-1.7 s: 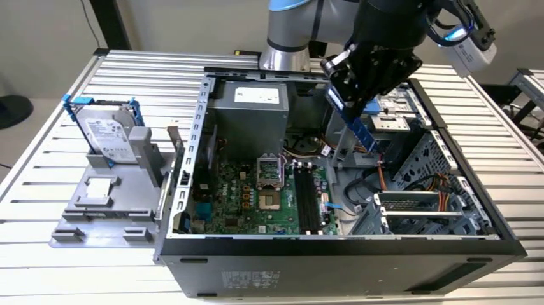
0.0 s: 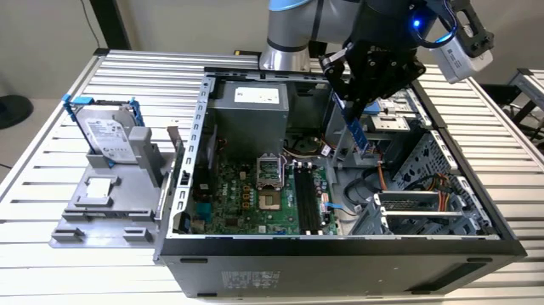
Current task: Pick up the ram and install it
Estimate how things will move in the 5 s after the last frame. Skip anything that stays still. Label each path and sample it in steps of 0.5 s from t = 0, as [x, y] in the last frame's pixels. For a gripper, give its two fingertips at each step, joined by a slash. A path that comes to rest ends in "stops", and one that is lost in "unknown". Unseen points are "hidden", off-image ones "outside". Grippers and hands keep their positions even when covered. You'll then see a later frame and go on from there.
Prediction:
RAM stick: [350, 120] [349, 122] [348, 126] [347, 131] [345, 136] [343, 140] [342, 145] [340, 149] [338, 153] [337, 158] [335, 160]
gripper: [350, 117]/[350, 117] [350, 118]/[350, 118] [348, 122]/[348, 122] [346, 127]/[346, 127] [345, 131]/[345, 131] [343, 135]/[343, 135] [342, 139]/[342, 139] [340, 143]/[340, 143] [339, 147]/[339, 147] [338, 151]/[338, 151] [336, 155]/[336, 155]

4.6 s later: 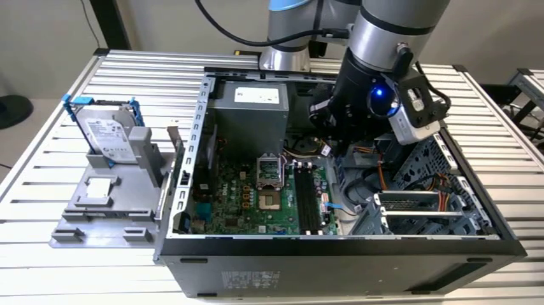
RAM stick: [337, 158] [335, 161] [334, 163] [334, 165] [332, 168] [330, 172] [328, 177] [325, 181] [324, 186] [323, 190] [321, 194]
gripper: [337, 152]/[337, 152] [336, 155]/[336, 155] [336, 156]/[336, 156] [334, 159]/[334, 159] [332, 162]/[332, 162] [329, 166]/[329, 166] [328, 172]/[328, 172] [324, 176]/[324, 176] [322, 179]/[322, 179] [321, 183]/[321, 183] [321, 187]/[321, 187]

